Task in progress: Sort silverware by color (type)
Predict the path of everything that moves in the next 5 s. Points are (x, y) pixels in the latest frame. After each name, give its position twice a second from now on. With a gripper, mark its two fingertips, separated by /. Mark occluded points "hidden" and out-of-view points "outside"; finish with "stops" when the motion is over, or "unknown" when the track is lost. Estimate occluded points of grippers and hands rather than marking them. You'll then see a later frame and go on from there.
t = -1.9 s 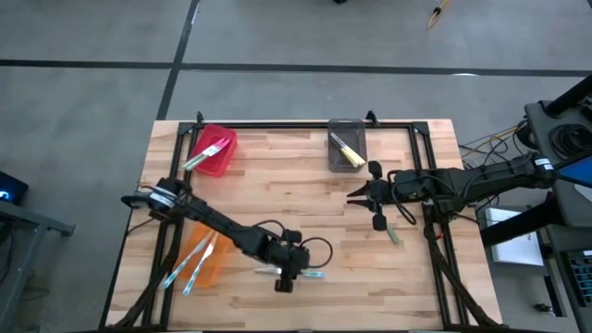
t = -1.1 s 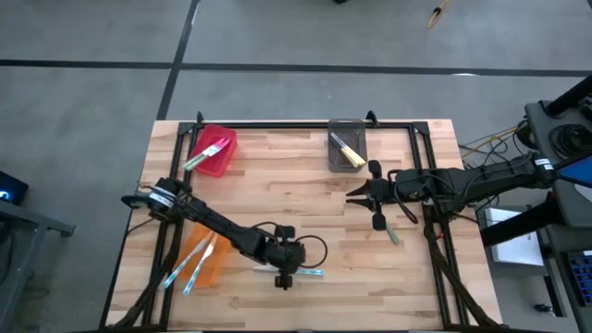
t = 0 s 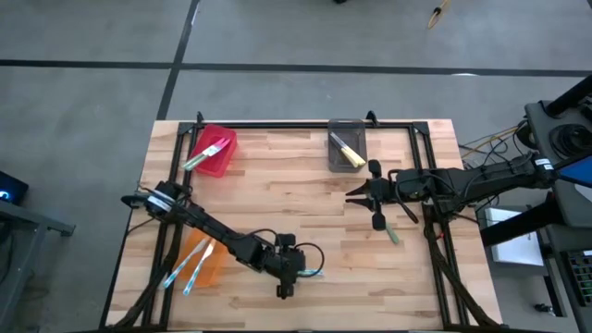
spoon with blue patterned handle: (289, 271) (288, 269) (287, 255) (285, 238) (293, 224) (316, 240) (308, 224) (310, 222) (312, 219) (316, 213) (319, 207)
robot's left gripper: (302, 263)/(302, 274) (305, 266)/(305, 273) (302, 263)/(302, 264) (303, 239)/(303, 240) (314, 224)/(315, 225) (325, 245)/(325, 246) (328, 222)/(329, 223) (332, 219)/(332, 220) (334, 219)/(334, 220) (333, 215)/(334, 218) (329, 208)/(331, 212)
robot's right gripper: (346, 200)/(345, 197) (345, 200)/(345, 196) (345, 200)/(345, 196) (345, 199)/(345, 196) (342, 196)/(342, 192) (342, 215)/(339, 203) (321, 230)/(315, 212) (315, 231)/(309, 213) (314, 228)/(310, 215) (313, 223)/(313, 222) (314, 212)/(314, 211)

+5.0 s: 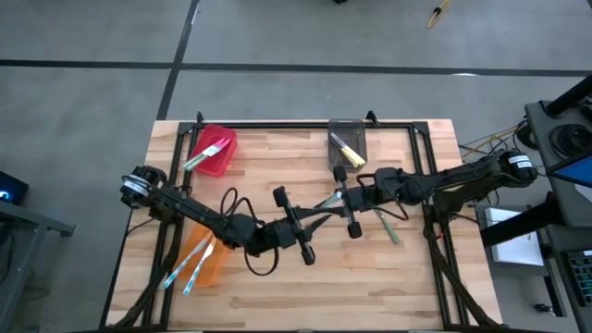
spoon with blue patterned handle: (319, 207) (333, 198) (318, 195) (312, 197) (307, 199) (305, 200) (304, 199) (302, 197) (294, 193) (285, 186) (278, 189)
robot's left gripper: (329, 208)/(331, 212) (300, 227)/(301, 231) (282, 208)/(285, 218) (277, 200)/(284, 215) (283, 192)/(289, 204) (283, 195)/(288, 204) (286, 199)/(287, 200) (287, 197)/(287, 198) (283, 193)/(284, 194) (276, 188)/(277, 189) (260, 195)/(261, 196)
robot's right gripper: (314, 212)/(314, 211) (322, 199)/(322, 198) (313, 192)/(313, 191) (308, 194)/(308, 193) (307, 197)/(307, 196) (306, 198)/(306, 197) (305, 197)/(305, 196) (303, 200)/(303, 192) (305, 197)/(305, 189) (317, 193)/(318, 184) (324, 190)/(326, 180)

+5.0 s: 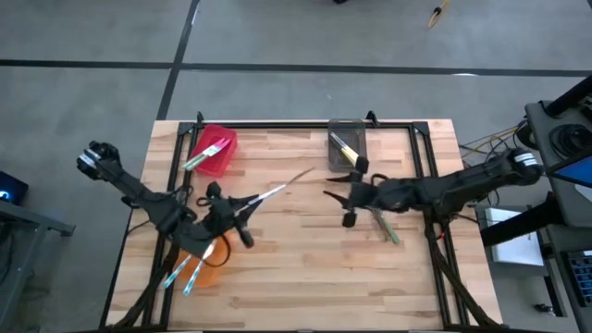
spoon with blue patterned handle: (278, 189) (287, 221) (301, 227) (305, 220) (307, 218) (310, 223) (317, 240) (313, 240) stops
robot's left gripper: (260, 195)/(261, 196) (267, 222)/(268, 224) (277, 228)/(278, 230) (284, 223)/(284, 225) (286, 221)/(286, 224) (286, 221)/(287, 224) (280, 206)/(285, 217) (294, 223)/(297, 234) (312, 233)/(315, 243) (311, 236)/(313, 245) (309, 238)/(310, 242)
robot's right gripper: (324, 190)/(326, 180) (335, 192)/(336, 182) (341, 211)/(337, 200) (344, 217)/(341, 205) (345, 215)/(342, 206) (343, 211)/(343, 210) (339, 205)/(339, 205) (346, 202)/(346, 202) (339, 212)/(339, 212) stops

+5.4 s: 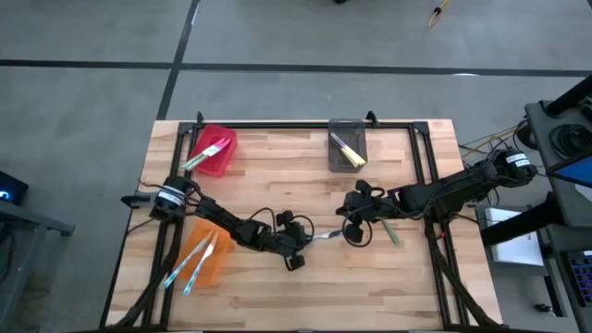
spoon with blue patterned handle: (309, 240) (275, 243) (242, 246) (201, 257) (189, 263) (192, 262) stops
robot's left gripper: (309, 239)/(309, 240) (301, 232)/(301, 233) (267, 233)/(268, 234) (199, 254)/(199, 254) (189, 262)/(190, 263) (189, 263)/(190, 264) (188, 264)/(190, 266) (185, 264)/(189, 268) (219, 250)/(223, 256) (271, 252)/(271, 257) (272, 233)/(271, 238)
robot's right gripper: (337, 213)/(337, 212) (337, 213)/(337, 212) (337, 213)/(337, 212) (336, 213)/(336, 212) (336, 213)/(336, 212) (336, 213)/(336, 212) (336, 213)/(336, 212) (336, 213)/(336, 212) (334, 212)/(335, 212) (324, 208)/(324, 208) (327, 207)/(327, 206)

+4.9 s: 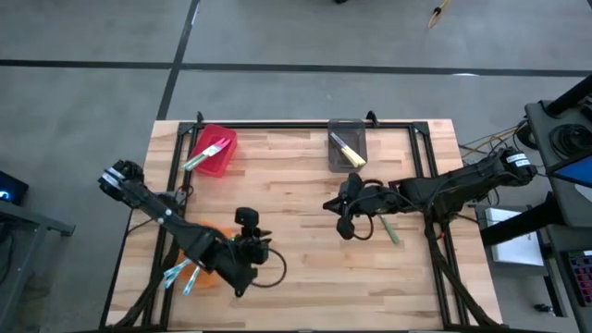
knife with green handle: (382, 217) (382, 217) (382, 217) (382, 217) (382, 217) (376, 216) (361, 219) (356, 220) (355, 220) (353, 221) (352, 224)
robot's left gripper: (271, 232)/(271, 237) (270, 220)/(270, 226) (258, 161)/(260, 166) (258, 152)/(260, 157) (259, 153)/(262, 157) (259, 153)/(262, 158) (270, 174)/(271, 179) (279, 189)/(280, 193) (294, 202)/(295, 206) (302, 203)/(304, 208) (303, 205)/(304, 210)
robot's right gripper: (323, 207)/(323, 206) (348, 208)/(348, 207) (376, 212)/(376, 211) (381, 216)/(388, 211) (378, 222)/(386, 217) (385, 221)/(388, 219) (366, 222)/(367, 222) (363, 212)/(363, 212) (361, 202)/(361, 202) (352, 206)/(352, 206) (342, 218)/(342, 218)

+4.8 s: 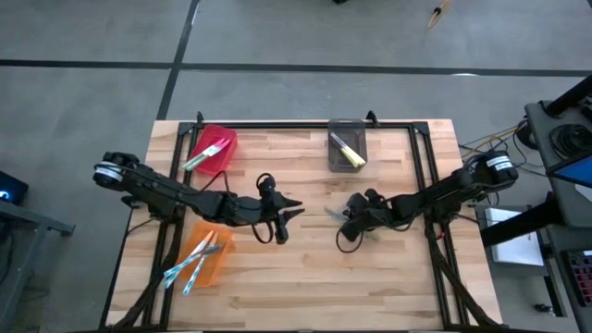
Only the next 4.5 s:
knife with green handle: (352, 224) (352, 225) (352, 224) (352, 223) (352, 222) (350, 221) (348, 221) (346, 223) (340, 232) (336, 238)
robot's left gripper: (302, 204)/(304, 208) (310, 211)/(312, 216) (331, 209)/(333, 218) (328, 214)/(329, 218) (325, 212)/(326, 217) (325, 212)/(326, 216) (325, 208)/(326, 213) (315, 199)/(316, 204) (283, 200)/(283, 206) (275, 224)/(273, 234)
robot's right gripper: (344, 213)/(344, 213) (354, 238)/(354, 237) (361, 229)/(361, 229) (361, 231)/(362, 222) (361, 230)/(363, 221) (359, 224)/(360, 222) (355, 226)/(356, 224) (351, 224)/(351, 221) (348, 216)/(348, 213) (316, 242)/(314, 239)

